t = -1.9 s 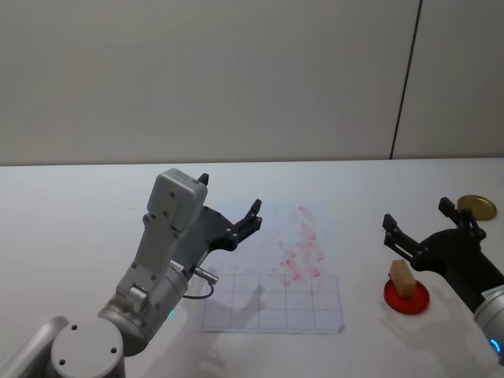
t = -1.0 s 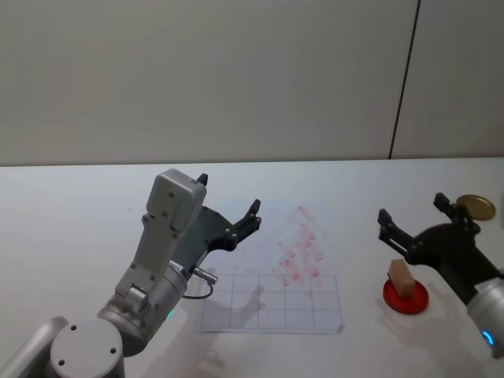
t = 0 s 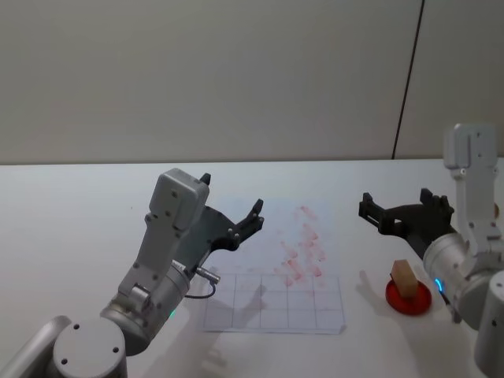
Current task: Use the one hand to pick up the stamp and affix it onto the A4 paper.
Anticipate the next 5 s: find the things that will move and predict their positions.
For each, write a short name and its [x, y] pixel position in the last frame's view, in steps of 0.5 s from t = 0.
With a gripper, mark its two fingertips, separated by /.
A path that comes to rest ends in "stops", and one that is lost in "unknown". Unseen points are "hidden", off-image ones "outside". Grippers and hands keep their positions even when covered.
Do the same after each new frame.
wooden stamp: [404, 279] [404, 279] [404, 279] [404, 279] [404, 279] [404, 279] [406, 278] [407, 278] [403, 259] [394, 228] [343, 231]
robot's right gripper: [364, 200]/[417, 194] [376, 211]/[430, 209] [379, 225]/[433, 223] [378, 236]/[431, 234] [377, 248]/[429, 246] [374, 255]/[425, 253] [384, 265]/[419, 264] [400, 278]/[412, 277] [399, 264]/[411, 263] [383, 224]/[395, 223] [334, 231]/[345, 229]

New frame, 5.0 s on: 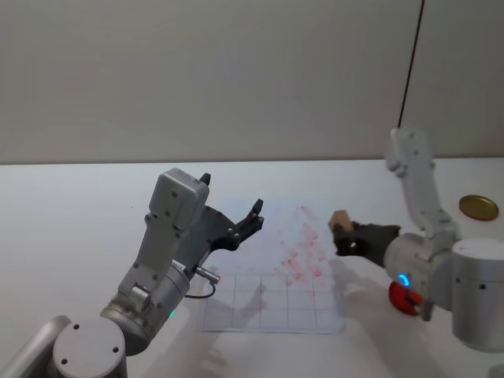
wooden stamp: [343, 231] [321, 251] [319, 264] [318, 268] [317, 271] [320, 267] [330, 235] [352, 197] [378, 219] [407, 252] [415, 266]
robot's right gripper: [334, 231]/[345, 229] [314, 252]/[325, 250] [312, 263]/[323, 260] [312, 274]/[322, 271] [313, 282]/[323, 279] [316, 279]/[326, 277] [321, 234]/[332, 231] [347, 195]/[358, 192] [370, 224]/[382, 222] [400, 256]/[412, 254] [415, 272]/[427, 270]

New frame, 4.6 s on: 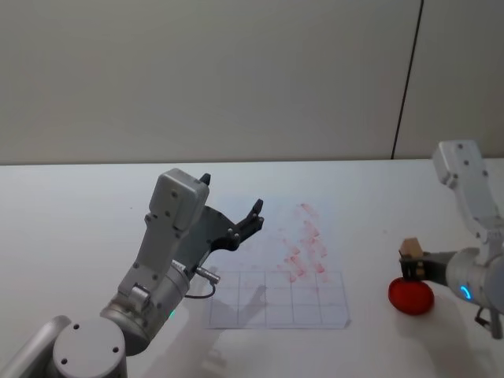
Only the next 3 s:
wooden stamp: [413, 258] [416, 268] [418, 278] [419, 284] stops
robot's right gripper: [405, 261]/[417, 259] [416, 274]/[428, 272] [410, 279]/[424, 277] [393, 272]/[430, 266] [390, 241]/[442, 230] [401, 208]/[455, 194] [413, 181]/[469, 162]

